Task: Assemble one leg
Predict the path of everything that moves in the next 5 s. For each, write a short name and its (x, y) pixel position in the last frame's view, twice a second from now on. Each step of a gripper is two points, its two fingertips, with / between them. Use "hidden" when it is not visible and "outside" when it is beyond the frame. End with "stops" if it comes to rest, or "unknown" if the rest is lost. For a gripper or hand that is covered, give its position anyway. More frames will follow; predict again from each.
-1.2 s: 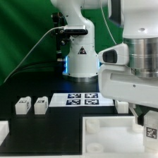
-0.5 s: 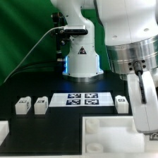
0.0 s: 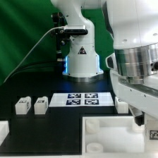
white square tabletop: (120, 136) (120, 136) (120, 136) (119, 135) (119, 135) (119, 136) (119, 136) (119, 135) (119, 133) (119, 132) (119, 129)
robot gripper: (140, 125)/(157, 136) (133, 128)/(157, 131) (137, 128)/(157, 132) (141, 128)/(157, 134) (149, 125)/(154, 138) (147, 121)/(154, 139) (141, 121)/(157, 134) (141, 123)/(157, 135) (143, 125)/(157, 136) (145, 127)/(156, 138) (151, 128)/(148, 139)

